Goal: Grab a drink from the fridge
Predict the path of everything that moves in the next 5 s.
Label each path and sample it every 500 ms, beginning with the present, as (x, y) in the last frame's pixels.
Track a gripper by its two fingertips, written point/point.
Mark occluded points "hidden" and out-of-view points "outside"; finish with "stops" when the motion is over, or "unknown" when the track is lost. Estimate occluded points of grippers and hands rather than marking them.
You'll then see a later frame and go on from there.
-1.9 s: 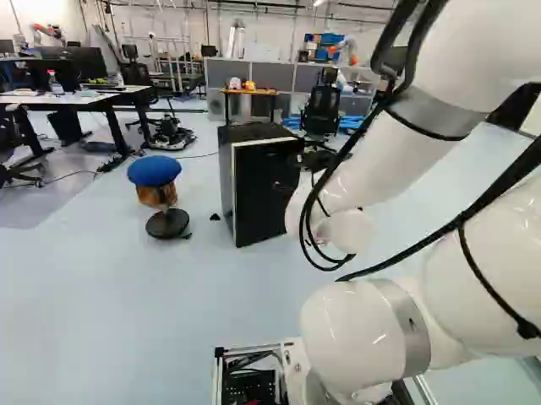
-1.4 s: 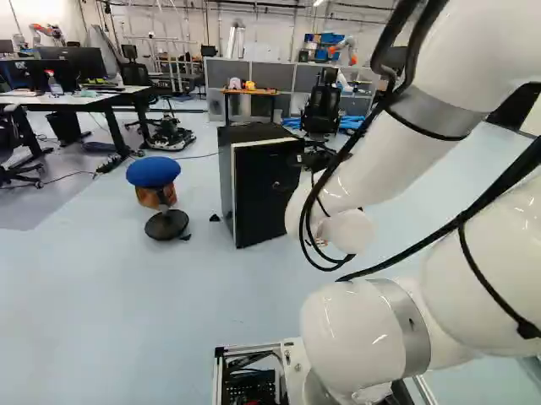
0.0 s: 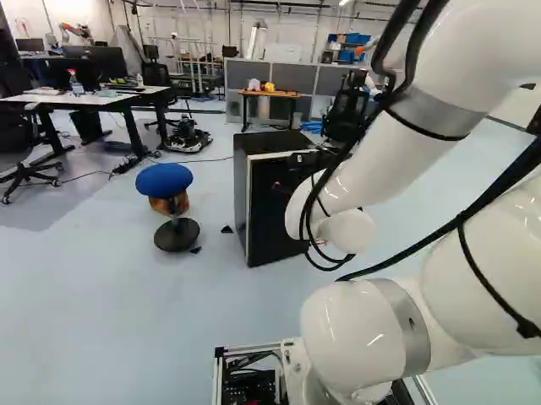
black mini fridge door: (283, 207) (302, 214) (317, 221) (324, 224) stops

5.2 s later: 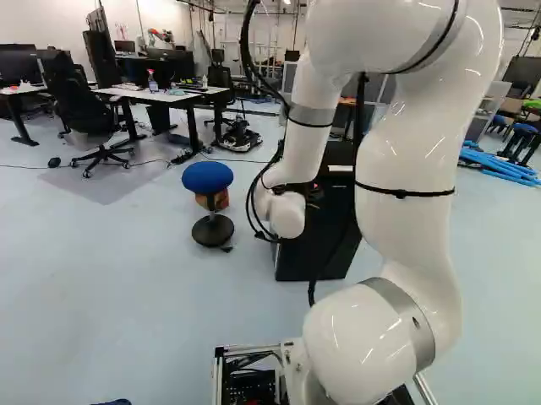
robot's right gripper: (281, 178)/(313, 186) (280, 177)/(312, 184) (279, 178)/(311, 184) (283, 177)/(313, 184) (284, 175)/(314, 184) (287, 174)/(316, 183) (290, 175)/(319, 185) (293, 175)/(322, 186) (295, 177)/(324, 188) (295, 180)/(324, 191) (296, 183)/(326, 195)

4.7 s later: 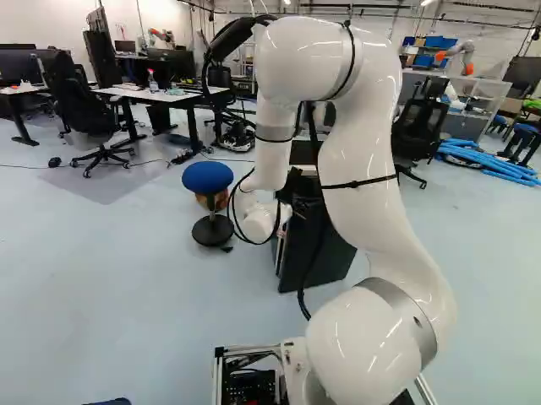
black mini fridge door: (326, 231) (327, 233) (327, 234) (329, 237) (332, 242) (339, 249) (351, 256) (361, 260) (371, 263) (378, 264) (385, 264)
robot's right gripper: (295, 181)/(325, 193) (296, 184)/(327, 196) (301, 185)/(332, 198) (308, 187)/(339, 202) (318, 194)/(348, 212) (329, 203)/(357, 226) (341, 211)/(367, 238) (352, 219)/(376, 251) (357, 218)/(377, 251) (369, 214)/(382, 248) (384, 214)/(389, 248)

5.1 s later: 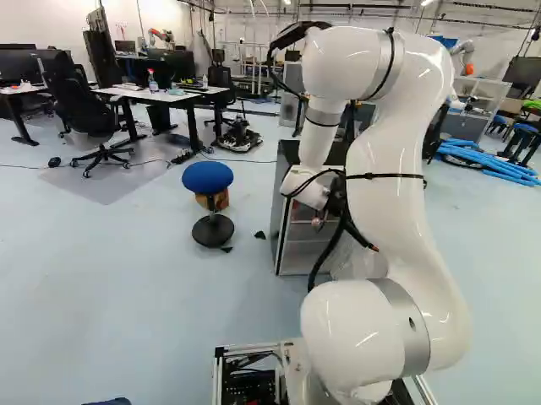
black mini fridge door: (386, 264) (393, 263) (402, 261) (408, 258) (413, 255) (417, 253) stops
robot's right gripper: (386, 215)/(391, 248) (399, 217)/(397, 249) (413, 220)/(403, 251) (427, 220)/(412, 249) (442, 217)/(424, 245) (454, 213)/(436, 241) (455, 209)/(439, 237) (456, 212)/(442, 241) (455, 212)/(450, 245) (440, 204)/(451, 238) (417, 197)/(439, 229)

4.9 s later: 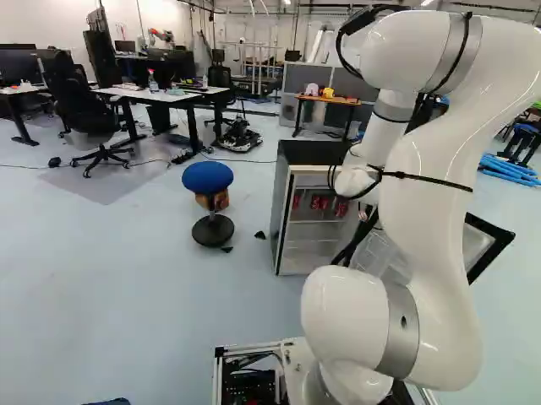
robot's right gripper: (422, 199)/(442, 231) (396, 194)/(424, 223) (372, 191)/(403, 213) (350, 195)/(381, 212) (331, 201)/(362, 213) (319, 206)/(349, 214) (314, 211)/(343, 217) (309, 213)/(337, 218) (306, 214)/(332, 219) stops

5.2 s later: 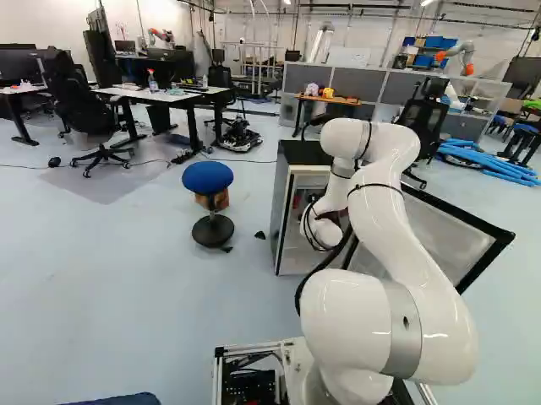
robot's right gripper: (303, 216)/(328, 220) (302, 212)/(326, 216) (303, 207)/(327, 210) (304, 205)/(328, 208) (306, 203)/(329, 206) (306, 203)/(327, 206) (308, 203)/(324, 205) stops

